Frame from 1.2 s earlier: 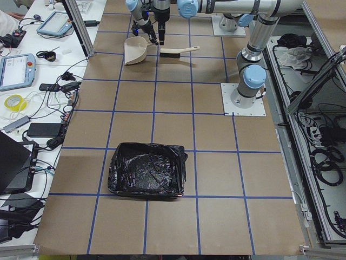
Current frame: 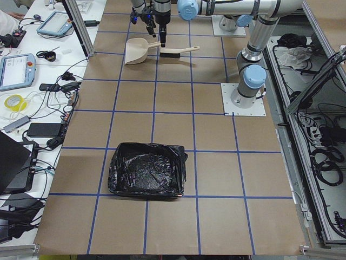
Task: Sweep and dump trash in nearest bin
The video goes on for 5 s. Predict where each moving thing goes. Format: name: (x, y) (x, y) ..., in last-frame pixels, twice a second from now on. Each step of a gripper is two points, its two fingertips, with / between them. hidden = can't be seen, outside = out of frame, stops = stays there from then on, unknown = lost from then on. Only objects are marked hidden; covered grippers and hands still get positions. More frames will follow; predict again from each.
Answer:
robot's left gripper: (163, 47)/(163, 37) (164, 47)/(162, 37) (164, 48)/(162, 37) (164, 44)/(165, 33) (167, 43)/(168, 32) (167, 44)/(168, 33) stops
robot's right gripper: (156, 38)/(156, 29) (159, 9)/(161, 1) outside outside stops

